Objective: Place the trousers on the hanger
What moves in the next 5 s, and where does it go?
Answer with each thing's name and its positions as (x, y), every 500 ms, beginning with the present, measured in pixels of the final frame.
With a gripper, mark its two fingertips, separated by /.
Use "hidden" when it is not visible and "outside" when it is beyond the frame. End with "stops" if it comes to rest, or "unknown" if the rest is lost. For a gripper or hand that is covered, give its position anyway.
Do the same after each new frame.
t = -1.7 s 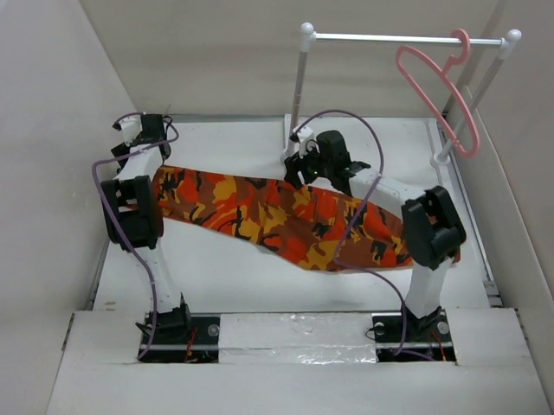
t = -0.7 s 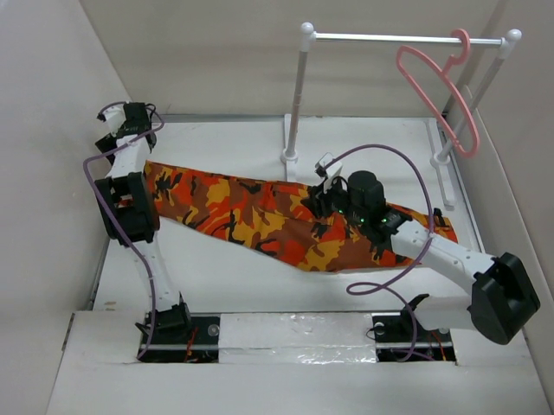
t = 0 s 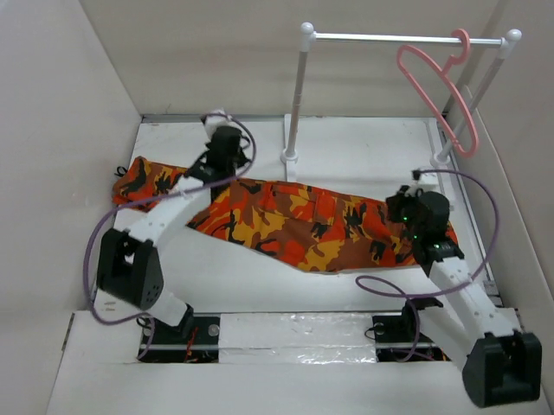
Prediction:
orange camouflage trousers: (289, 219) (289, 219) (287, 218) (288, 220) (283, 220) (274, 218) (288, 222) (273, 227) (249, 230) (235, 235) (232, 235)
robot's left gripper: (235, 154)/(237, 153) (305, 227)/(308, 227) (285, 232)/(288, 232) (274, 225)/(276, 224) (284, 241)/(287, 241) (300, 252)/(302, 252) (338, 275)/(340, 276) (228, 213)/(237, 210) (174, 220)/(183, 215) (207, 217)/(220, 212) (218, 222)/(228, 216)
robot's right gripper: (384, 198)/(384, 198) (456, 232)/(474, 251) (442, 239)/(449, 254) (453, 225)/(453, 225) (413, 187)/(413, 187) (349, 134)/(349, 134) (350, 103)/(350, 103) (252, 119)/(252, 119) (155, 200)/(167, 188) (236, 211)/(236, 211) (293, 241)/(293, 241)

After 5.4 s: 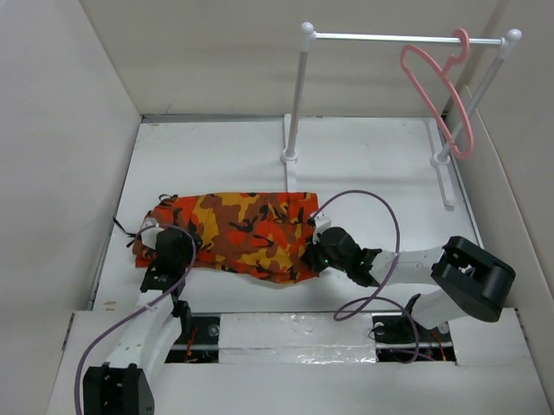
pink plastic hanger: (441, 93) (441, 93) (441, 93) (441, 93) (437, 88) (430, 97) (403, 144) (370, 173) (357, 186) (348, 208) (343, 232)
robot's left gripper: (190, 246)/(197, 237) (204, 195)/(206, 193) (291, 188)/(294, 188) (320, 218)/(327, 221) (318, 222)/(325, 224) (316, 219)/(329, 225) (338, 182)/(357, 189) (345, 157)/(367, 160) (346, 150)/(356, 150) (331, 175)/(335, 175) (317, 207)/(320, 206)
robot's right gripper: (302, 257)/(302, 257) (327, 184)/(329, 183) (461, 69)/(488, 65) (444, 111)/(468, 106) (449, 120)/(449, 120) (446, 120)/(446, 120) (394, 182)/(394, 182) (372, 204)/(372, 204) (366, 210)/(366, 210) (351, 220)/(371, 212) (340, 226)/(340, 226)

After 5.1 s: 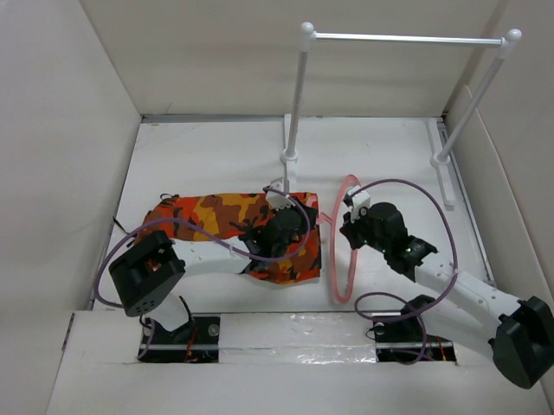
orange camouflage trousers: (232, 235) (232, 235) (232, 235) (231, 235) (230, 235) (228, 235) (226, 235) (244, 235) (283, 233) (302, 232) (302, 232)
pink plastic hanger: (343, 237) (329, 239) (324, 239) (322, 239) (319, 240) (318, 240) (317, 241) (315, 241) (309, 241) (302, 240) (295, 235)
robot's left gripper: (313, 210)/(316, 209) (295, 218)/(298, 217) (290, 218)/(292, 217) (289, 218)/(291, 217) (286, 219)/(288, 218) (285, 218)/(288, 218) (284, 219)/(287, 219) (282, 219)/(284, 218) (279, 219)/(282, 219) (274, 213)/(277, 213) (275, 206)/(278, 206)
robot's right gripper: (339, 229)/(339, 229) (319, 242)/(324, 239) (311, 245)/(318, 241) (317, 237)/(317, 237) (305, 246)/(313, 242) (310, 237)/(320, 233) (303, 242)/(308, 240) (320, 240)/(320, 240) (378, 225)/(378, 225) (388, 232)/(388, 232) (387, 234)/(387, 234)

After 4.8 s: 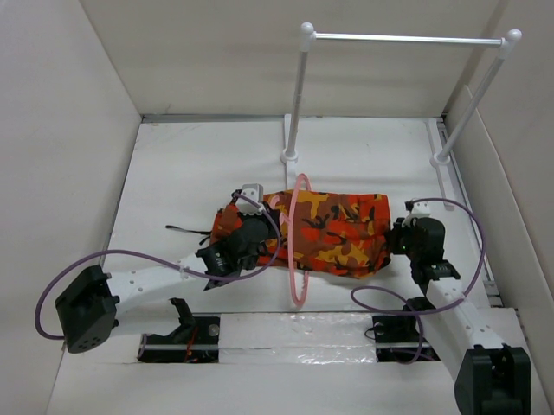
orange camouflage trousers: (302, 232) (302, 228) (303, 222) (303, 218) (306, 212) (310, 209) (330, 207) (373, 176) (392, 151) (402, 138) (410, 137)
pink plastic hanger: (297, 237) (297, 226) (300, 212) (306, 202) (309, 198) (325, 179) (354, 168) (393, 127) (415, 106) (428, 88) (436, 87)
robot's left gripper: (274, 209)/(278, 209) (278, 199)/(282, 199) (289, 170)/(293, 170) (307, 158)/(311, 159) (312, 166)/(317, 167) (319, 152)/(341, 158) (301, 133)/(330, 139) (287, 186)/(309, 191) (278, 206)/(296, 210) stops
robot's right gripper: (388, 234)/(388, 234) (378, 229)/(391, 229) (337, 206)/(341, 203) (291, 214)/(307, 201) (299, 206)/(301, 205) (320, 194)/(322, 194) (351, 175)/(353, 175) (390, 121)/(392, 122) (413, 94)/(414, 95) (426, 84)/(428, 86) (440, 82)/(441, 84)

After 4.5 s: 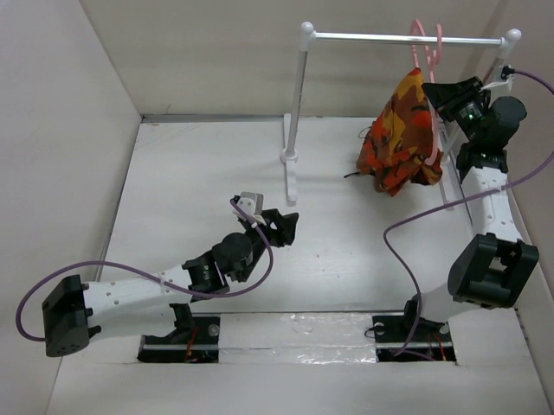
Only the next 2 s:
orange camouflage trousers: (402, 138) (409, 137) (417, 135) stops
pink plastic hanger: (428, 88) (436, 87) (444, 86) (449, 89) (449, 89)
robot's left gripper: (278, 209)/(297, 213) (277, 209)/(296, 212) (273, 208)/(291, 211) (273, 210)/(292, 213) (263, 204)/(283, 205)
robot's right gripper: (425, 83)/(426, 84) (438, 83)/(439, 85) (441, 81)/(442, 83) (453, 72)/(460, 82) (440, 102)/(461, 101)

